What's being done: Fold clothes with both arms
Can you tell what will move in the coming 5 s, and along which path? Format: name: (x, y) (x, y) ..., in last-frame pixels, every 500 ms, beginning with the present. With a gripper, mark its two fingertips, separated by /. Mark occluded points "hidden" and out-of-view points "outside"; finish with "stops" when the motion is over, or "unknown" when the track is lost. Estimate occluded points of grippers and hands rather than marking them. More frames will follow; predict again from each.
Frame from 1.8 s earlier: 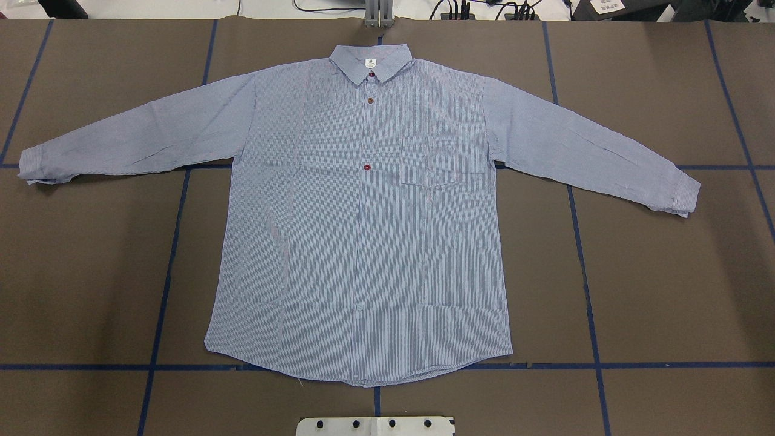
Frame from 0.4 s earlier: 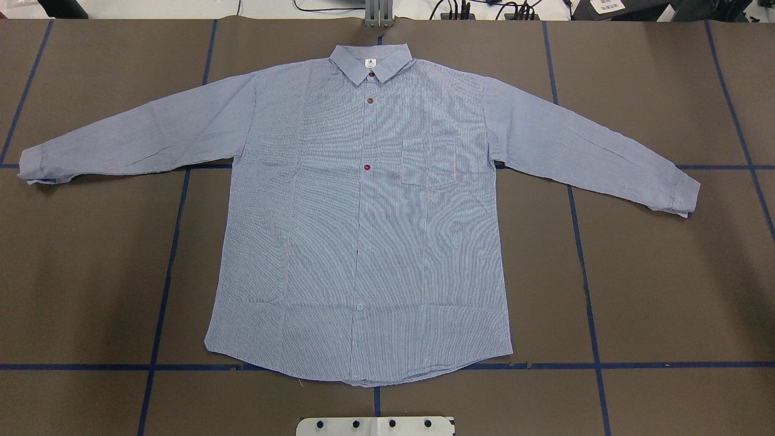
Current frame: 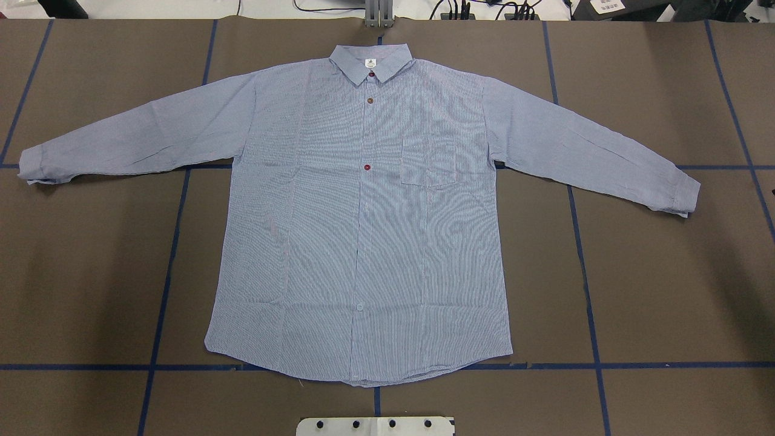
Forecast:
robot's right gripper: outside (720, 206)/(757, 198) (676, 204)/(713, 197) (665, 203)/(702, 196) (668, 205)/(702, 200) (670, 206)/(699, 202) (672, 205)/(686, 202) (676, 206)/(685, 205) (671, 198)/(675, 198) (658, 177)/(661, 177) (610, 133)/(614, 133)

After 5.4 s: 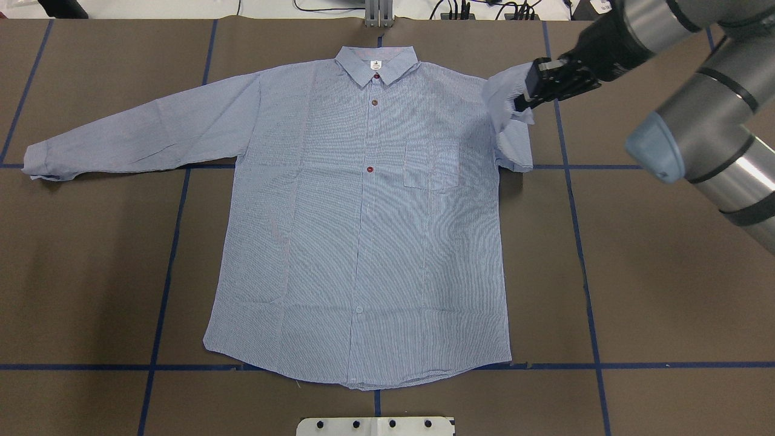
robot's left gripper: outside outside outside outside outside outside outside outside outside/(13, 143) (5, 145)/(46, 146) (6, 151)/(46, 150)
robot's right gripper: (512, 108)/(516, 108) (416, 105)/(420, 105) (387, 136)/(391, 135) (366, 162)/(370, 161) (337, 170)/(360, 165) (326, 167)/(370, 160) (356, 154)/(402, 149) (415, 160)/(462, 155) (466, 161)/(514, 152) (486, 165)/(534, 153) (487, 165)/(534, 152)

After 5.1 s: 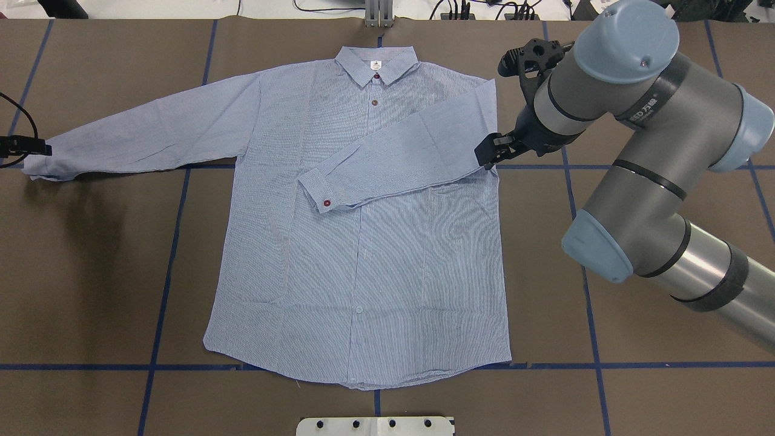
light blue striped shirt: (332, 213) (332, 213) (332, 213) (332, 213) (332, 213) (335, 213) (341, 213) (348, 213) (357, 216) (362, 219) (363, 220)
robot's left gripper: (8, 152)/(48, 151) (23, 162)/(63, 161) (22, 167)/(62, 165) (22, 168)/(59, 167) (42, 164)/(50, 164) (51, 159)/(52, 159) (92, 124)/(93, 123) (160, 71)/(161, 71) (226, 61)/(227, 61) (297, 99)/(298, 98) (356, 141)/(357, 140)
robot's right gripper: (487, 165)/(535, 152) (488, 165)/(536, 152) (488, 164)/(536, 152) (488, 164)/(536, 152) (490, 166)/(538, 154) (493, 167)/(541, 155) (522, 180)/(570, 168) (559, 196)/(608, 186) stops

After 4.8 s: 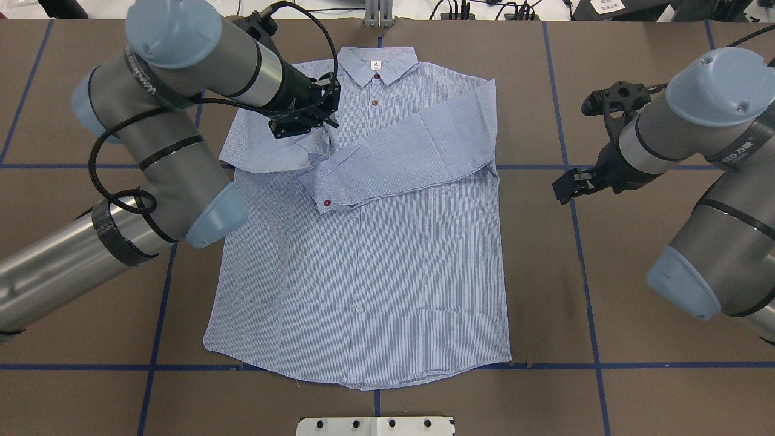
robot's left gripper: (334, 125)/(335, 124) (388, 159)/(389, 158) (395, 167)/(409, 157) (380, 174)/(417, 147) (331, 189)/(369, 166) (282, 201)/(322, 182) (262, 212)/(300, 194) (256, 218)/(294, 200) stops
robot's right gripper: (562, 199)/(611, 189) (560, 199)/(609, 190) (559, 199)/(608, 189) (556, 201)/(605, 192) (538, 206)/(586, 203) (503, 238)/(549, 240) (463, 282)/(509, 285) (468, 320)/(513, 321) (477, 334)/(523, 333) (478, 338)/(524, 338) (481, 347)/(528, 346)

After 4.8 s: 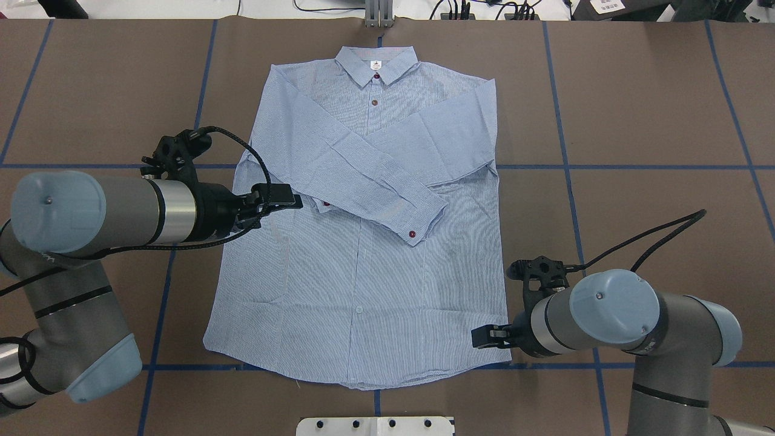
robot's left gripper: (261, 220)/(299, 202) (262, 220)/(300, 202) (262, 220)/(301, 203) (262, 221)/(300, 203) (262, 221)/(300, 203) (262, 221)/(300, 203) (262, 222)/(300, 203) (238, 269)/(278, 252) (210, 324)/(253, 308) (199, 336)/(242, 320) (195, 340)/(237, 326)
robot's right gripper: (480, 343)/(526, 342) (480, 357)/(526, 355) (484, 360)/(523, 359) (488, 357)/(519, 356) (493, 356)/(515, 356) (503, 354)/(506, 354) (503, 351)/(503, 351) stops

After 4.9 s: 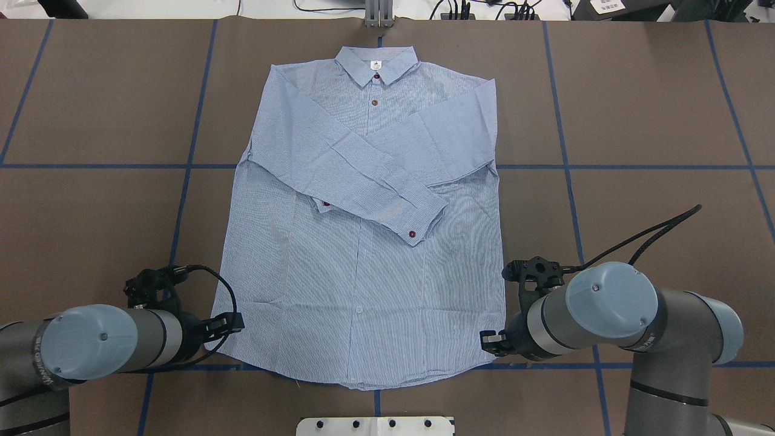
light blue striped shirt: (366, 222) (366, 222) (366, 222) (366, 222) (366, 222) (366, 222) (365, 233) (365, 238) (366, 238) (367, 239) (365, 208)
robot's left gripper: (196, 340)/(237, 325) (196, 341)/(234, 328) (197, 341)/(230, 329) (199, 341)/(229, 330) (211, 338)/(226, 332) (219, 333)/(220, 332) (211, 336)/(212, 335) (218, 382)/(219, 382) (220, 374)/(221, 374) (216, 306)/(217, 306) (197, 186)/(199, 186)
robot's right gripper: (497, 350)/(497, 350) (497, 350)/(497, 350) (497, 350)/(497, 350) (497, 349)/(498, 349) (498, 349)/(498, 349) (499, 348)/(499, 348) (510, 350)/(510, 350) (519, 388)/(519, 388) (523, 360)/(523, 360) (521, 307)/(521, 307) (522, 191)/(522, 191)

